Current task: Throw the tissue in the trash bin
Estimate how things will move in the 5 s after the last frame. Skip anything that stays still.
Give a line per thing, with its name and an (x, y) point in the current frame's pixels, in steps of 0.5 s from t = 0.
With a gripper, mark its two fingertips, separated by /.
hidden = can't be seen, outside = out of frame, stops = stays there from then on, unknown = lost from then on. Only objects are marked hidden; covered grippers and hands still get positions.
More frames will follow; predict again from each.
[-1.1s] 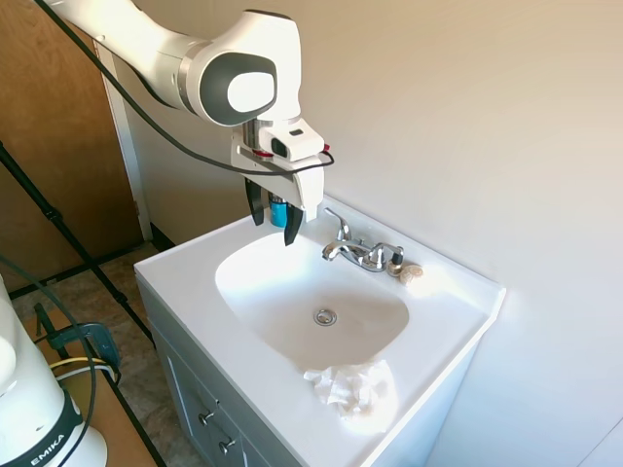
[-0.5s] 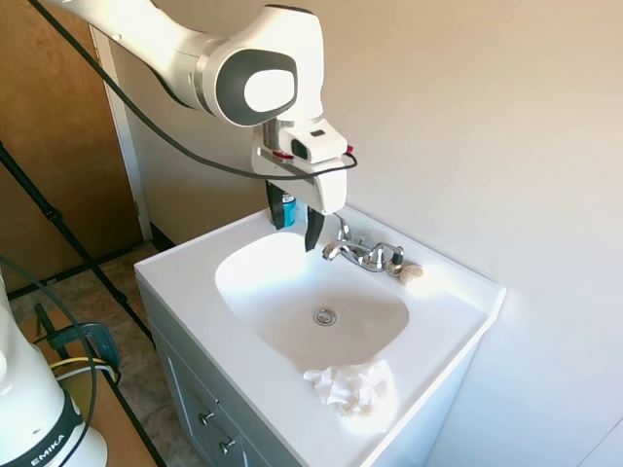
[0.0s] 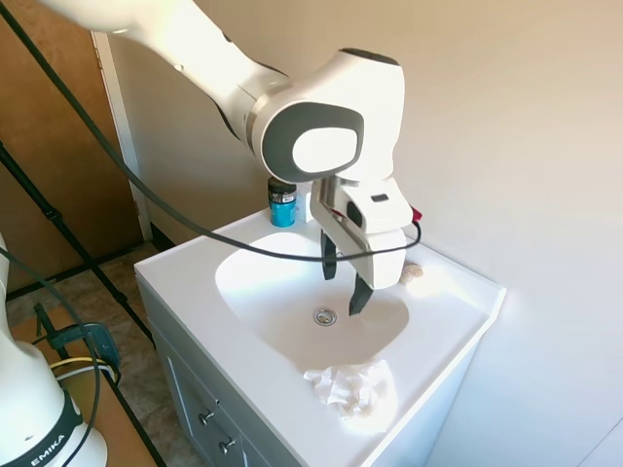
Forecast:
crumpled white tissue: (355, 393) (355, 393) (355, 393) (357, 392) (360, 378) (360, 353) (309, 278) (257, 202) (220, 147) hidden hidden
gripper: (356, 312)/(333, 279) (369, 378)/(349, 336) (375, 410)/(357, 365) (378, 412)/(359, 367) (375, 383)/(364, 360) (374, 350)/(372, 347) (348, 236)/(348, 236) (264, 151)/(264, 151) (219, 154)/(219, 154) (214, 183)/(214, 183) (213, 190)/(211, 188)

